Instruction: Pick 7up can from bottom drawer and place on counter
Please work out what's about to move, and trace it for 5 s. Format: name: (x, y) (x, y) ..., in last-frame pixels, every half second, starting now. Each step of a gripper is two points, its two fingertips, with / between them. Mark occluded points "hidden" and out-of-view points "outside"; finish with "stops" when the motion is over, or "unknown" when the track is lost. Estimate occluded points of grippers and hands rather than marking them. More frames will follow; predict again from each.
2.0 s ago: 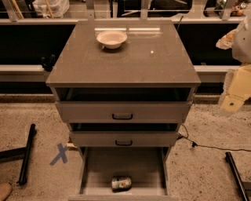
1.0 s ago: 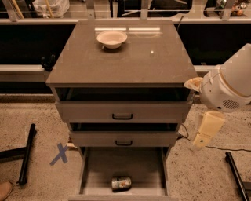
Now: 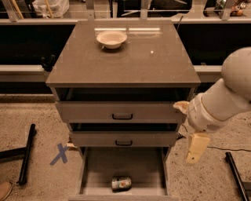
robot gripper: (174, 105)/(189, 164) (165, 118)/(180, 173) (157, 131)/(171, 183) (155, 136)/(167, 186) (151, 144)/(162, 189) (148, 150)/(159, 191) (147, 150)/(158, 190) (144, 152)/(154, 190) (141, 153)/(149, 190) (137, 155)/(145, 190) (133, 157)/(141, 191)

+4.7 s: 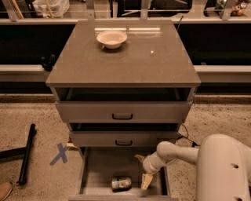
7up can: (121, 183) (121, 183) (121, 183) (121, 183) (121, 183) (121, 183) (121, 183) (121, 183) (121, 181) (125, 179) (131, 175)
robot gripper: (135, 156)/(143, 190) (133, 158)/(141, 191) (131, 159)/(139, 192) (128, 160)/(136, 192) (125, 160)/(133, 192) (122, 161)/(129, 192) (120, 164)/(125, 194) (118, 170)/(121, 190) (119, 173)/(121, 187) (123, 171)/(125, 185) (129, 168)/(130, 181)

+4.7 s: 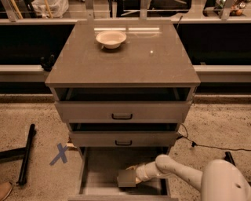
7up can: (127, 178) (133, 174) (135, 173) (138, 170) (144, 163) (151, 156) (153, 151) (152, 145) (150, 131) (148, 116) (146, 100)
robot gripper: (125, 170)/(127, 184) (131, 166)/(132, 180) (133, 164)/(135, 178) (136, 162)/(137, 176) (142, 156)/(142, 170) (149, 150)/(149, 164) (151, 145)/(151, 160) (150, 138)/(150, 154) (148, 124)/(147, 141) (146, 108)/(145, 126) (144, 93)/(142, 111)

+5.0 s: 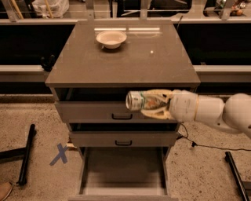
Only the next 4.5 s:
7up can: (146, 100) (145, 90) (144, 78) (143, 64) (143, 53) (145, 53) (146, 55) (147, 55) (147, 56) (145, 59)
robot gripper: (144, 93)/(142, 111) (144, 82)/(141, 101) (145, 69)/(140, 89) (145, 55)/(139, 75) (144, 43)/(138, 61) (145, 43)/(141, 59) (146, 46)/(141, 60) (147, 45)/(142, 59) (155, 38)/(143, 68) (162, 33)/(142, 77)

